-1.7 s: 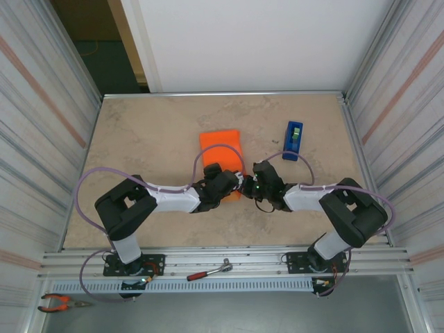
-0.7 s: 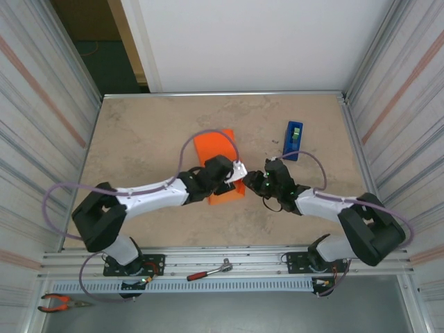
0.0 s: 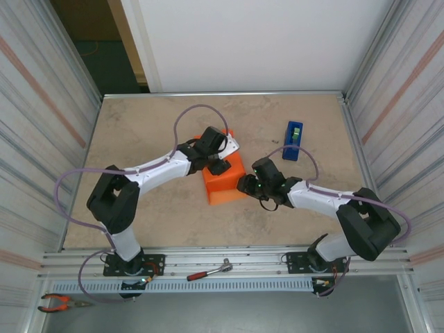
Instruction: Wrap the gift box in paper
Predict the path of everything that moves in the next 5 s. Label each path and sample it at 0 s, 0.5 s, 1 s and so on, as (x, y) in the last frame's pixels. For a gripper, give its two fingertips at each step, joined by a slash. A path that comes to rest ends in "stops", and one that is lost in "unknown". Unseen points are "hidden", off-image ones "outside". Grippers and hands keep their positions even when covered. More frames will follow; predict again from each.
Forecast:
robot's left gripper: (216, 151)/(225, 163) (213, 150)/(223, 165) (214, 154)/(224, 172) (223, 159)/(229, 179) (218, 162)/(224, 182) (212, 166)/(217, 182) stops
robot's right gripper: (240, 184)/(248, 188) (242, 187)/(250, 190) (245, 187)/(246, 188) (245, 188)/(246, 188) (246, 187)/(246, 187) (246, 187)/(246, 187) (244, 185)/(244, 185) (240, 182)/(240, 182) (235, 179)/(235, 179) (230, 177)/(233, 180) (239, 176)/(242, 180)

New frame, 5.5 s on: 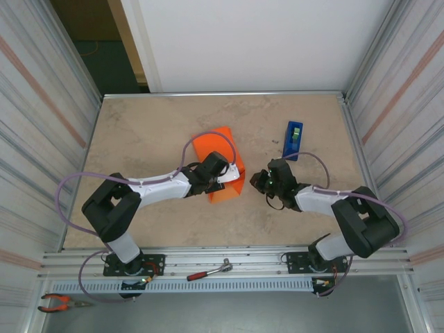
gift box in orange wrapping paper: (219, 163) (219, 163) (219, 163) (219, 163) (219, 164) (220, 166) (221, 166) (221, 166) (225, 172) stops
robot's left gripper: (216, 167)/(220, 181) (216, 167)/(220, 181) (221, 155)/(228, 171) (224, 153)/(232, 168) (223, 151)/(232, 166) (187, 136)/(205, 144) (185, 144)/(201, 144) (200, 153)/(213, 153) (207, 158)/(220, 158) (195, 150)/(210, 154) (175, 181)/(190, 180)
robot's right gripper: (251, 179)/(251, 179) (239, 181)/(239, 181) (239, 181)/(239, 181) (239, 181)/(239, 181) (238, 184)/(238, 184) (237, 192)/(237, 192) (261, 165)/(261, 165) (252, 169)/(252, 169) (247, 180)/(247, 180) (258, 187)/(258, 187) (237, 203)/(237, 203)

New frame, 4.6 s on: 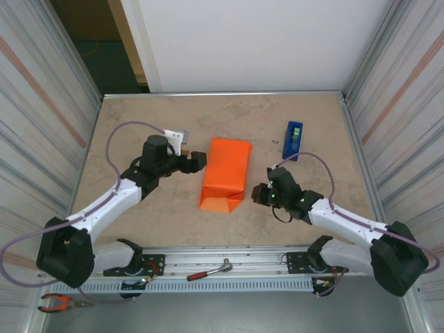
robot's left gripper: (190, 152)/(206, 156) (175, 182)/(189, 181) (184, 189)/(195, 188) (187, 197)/(192, 196) (191, 199)/(194, 199) (199, 201)/(201, 201) (209, 199)/(210, 199) (215, 195)/(216, 195) (220, 194)/(221, 194) (208, 190)/(209, 190) (192, 202)/(201, 203)
robot's right gripper: (253, 192)/(253, 192) (236, 203)/(236, 203) (241, 196)/(241, 196) (237, 196)/(237, 196) (238, 199)/(238, 199) stops

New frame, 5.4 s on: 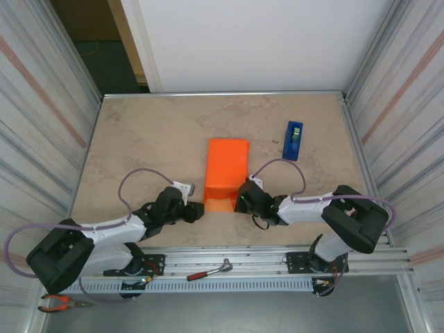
robot's left gripper: (197, 205)/(204, 207) (200, 204)/(206, 206) (203, 203)/(208, 204) (205, 204)/(205, 204) (209, 200)/(209, 200) (204, 203)/(204, 203) (211, 199)/(211, 199) (216, 197)/(221, 199) (220, 195)/(225, 197) (223, 197)/(228, 199) (207, 179)/(213, 181)

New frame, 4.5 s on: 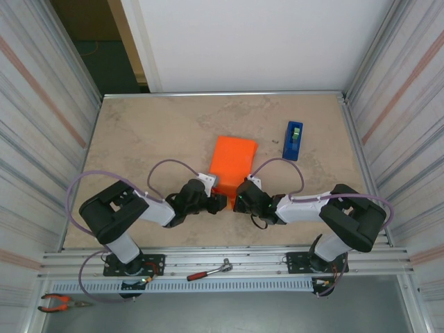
robot's left gripper: (223, 197)/(228, 199) (207, 179)/(214, 181) (201, 197)/(201, 197) (210, 190)/(210, 190) (218, 194)/(218, 194) (221, 196)/(221, 196) (222, 204)/(222, 204) (207, 178)/(213, 179) (202, 168)/(211, 167) (209, 175)/(219, 175) (202, 172)/(209, 172)
robot's right gripper: (238, 200)/(238, 200) (238, 200)/(238, 200) (238, 200)/(238, 200) (238, 200)/(238, 200) (238, 200)/(238, 200) (238, 200)/(238, 200) (237, 200)/(237, 200) (248, 188)/(248, 188) (259, 169)/(259, 169) (250, 167)/(250, 167) (260, 167)/(260, 167)

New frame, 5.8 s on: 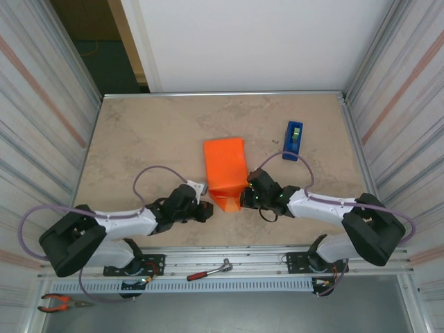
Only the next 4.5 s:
robot's left gripper: (214, 208)/(214, 208) (223, 198)/(223, 198) (224, 198)/(224, 198) (225, 196)/(225, 196) (226, 196)/(226, 196) (226, 195)/(226, 195) (226, 195)/(226, 195) (227, 195)/(227, 195) (228, 194)/(228, 194) (220, 200)/(221, 200)
robot's right gripper: (242, 198)/(242, 198) (244, 203)/(247, 203) (238, 207)/(244, 208) (237, 207)/(241, 208) (239, 207)/(239, 207) (236, 205)/(243, 206) (234, 206)/(240, 207) (237, 207)/(237, 207) (237, 205)/(237, 205) (237, 200)/(237, 200)

